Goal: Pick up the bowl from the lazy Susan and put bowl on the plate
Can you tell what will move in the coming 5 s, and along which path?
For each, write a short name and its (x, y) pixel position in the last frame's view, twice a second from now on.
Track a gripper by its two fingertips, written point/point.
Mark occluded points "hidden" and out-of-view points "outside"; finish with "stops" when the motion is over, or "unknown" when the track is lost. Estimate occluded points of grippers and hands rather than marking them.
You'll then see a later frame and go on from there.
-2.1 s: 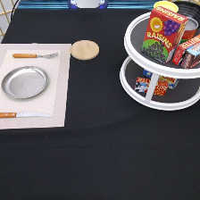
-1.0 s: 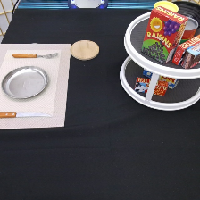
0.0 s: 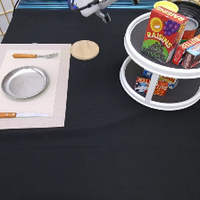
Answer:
black bowl: (187, 15) (187, 15) (187, 15) (187, 15) (181, 15) (176, 15) (176, 15) (176, 15) (176, 15) (175, 15) (171, 15)
gripper: (110, 20)/(134, 6) (113, 32)/(135, 15) (111, 42)/(132, 28) (116, 44)/(137, 31) (116, 50)/(137, 38) (117, 56)/(139, 43) (112, 43)/(134, 29) (112, 33)/(133, 18) (121, 35)/(142, 22) (118, 41)/(138, 30) (117, 47)/(138, 36)

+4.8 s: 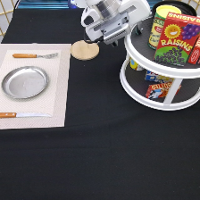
black bowl: (174, 15) (167, 16) (165, 16) (165, 16) (165, 16) (165, 16) (164, 16) (157, 18) (155, 20) (153, 22) (153, 22)
gripper: (117, 44)/(138, 34) (119, 50)/(140, 40) (122, 56)/(145, 45) (121, 54)/(143, 41) (116, 38)/(138, 24) (115, 38)/(135, 26) (113, 43)/(133, 32) (114, 50)/(134, 39) (118, 56)/(140, 44) (127, 62)/(149, 49) (129, 58)/(152, 43)

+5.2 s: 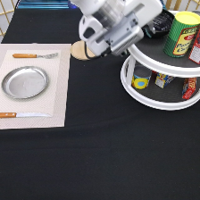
black bowl: (153, 22) (153, 22) (153, 22) (153, 22) (153, 22) (153, 22) (153, 22) (153, 22) (153, 22) (152, 22) (142, 10)
gripper: (126, 53)/(149, 36) (115, 27)/(141, 7) (110, 18)/outside (115, 24)/(138, 8) (113, 28)/(138, 15) (115, 22)/(140, 11) (122, 17)/(146, 7) (119, 24)/(144, 15) (124, 22)/(140, 17) (131, 20)/(132, 20) (120, 3)/(120, 3)

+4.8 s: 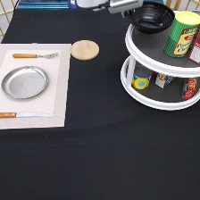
black bowl: (151, 17) (129, 0) (97, 3) (79, 15) (59, 24) (43, 40) (34, 59) (28, 70) (24, 73) stops
gripper: (127, 15)/(128, 15) outside outside (59, 9)/(60, 9) (46, 12)/(46, 12) (38, 25)/(39, 25) (37, 44)/(37, 44) (33, 56)/(33, 56) (32, 61)/(31, 62) (32, 60)/(32, 62) (36, 45)/(31, 55)

